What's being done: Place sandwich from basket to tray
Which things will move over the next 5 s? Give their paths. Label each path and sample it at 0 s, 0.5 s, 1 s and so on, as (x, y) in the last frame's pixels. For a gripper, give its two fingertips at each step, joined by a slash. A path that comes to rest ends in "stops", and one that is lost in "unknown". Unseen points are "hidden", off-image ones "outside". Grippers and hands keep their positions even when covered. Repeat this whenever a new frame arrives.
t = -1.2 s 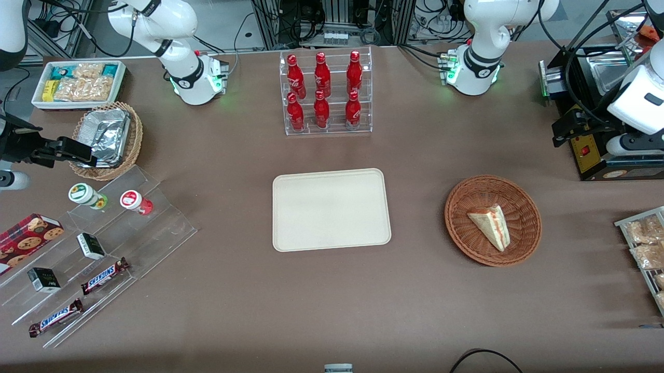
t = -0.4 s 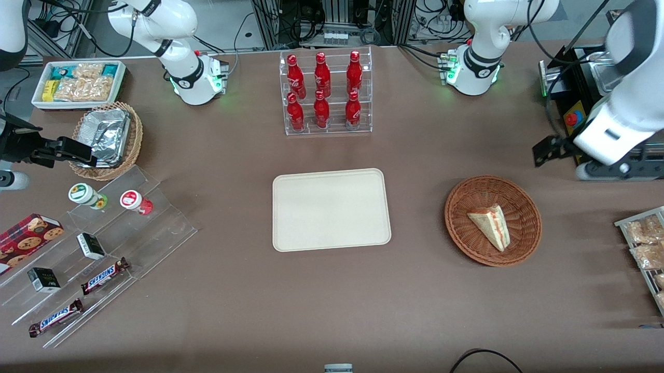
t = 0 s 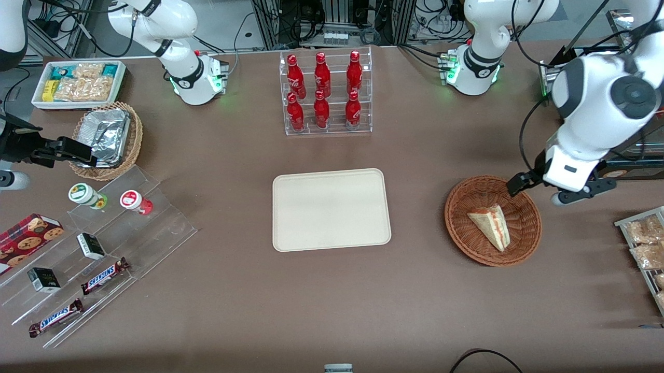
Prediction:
wrapped triangular sandwich: (492, 225) (492, 225) (492, 225) (492, 225) (492, 226) (488, 227) (469, 219) (383, 201) (356, 201) (331, 200) (329, 200)
gripper: (512, 194)/(543, 184) (492, 213)/(515, 197) (483, 217)/(505, 202) (480, 220)/(501, 206) (481, 222)/(497, 210) (486, 222)/(493, 218) (465, 203)/(470, 201) (378, 181)/(384, 181) (328, 186)/(333, 186) (325, 189)/(330, 188) (323, 189)/(333, 188)

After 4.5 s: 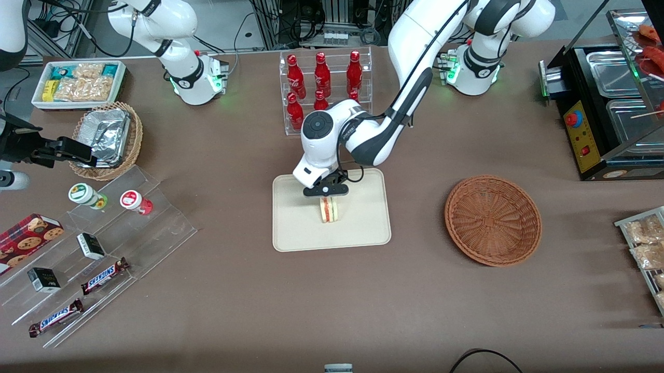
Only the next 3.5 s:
gripper: (325, 189)/(330, 188) (322, 189)/(334, 188) (313, 184)/(343, 181) (361, 171)/(397, 164) (449, 160)/(489, 156) (496, 160)/(537, 159) (500, 154)/(541, 157) (506, 157)/(548, 159)

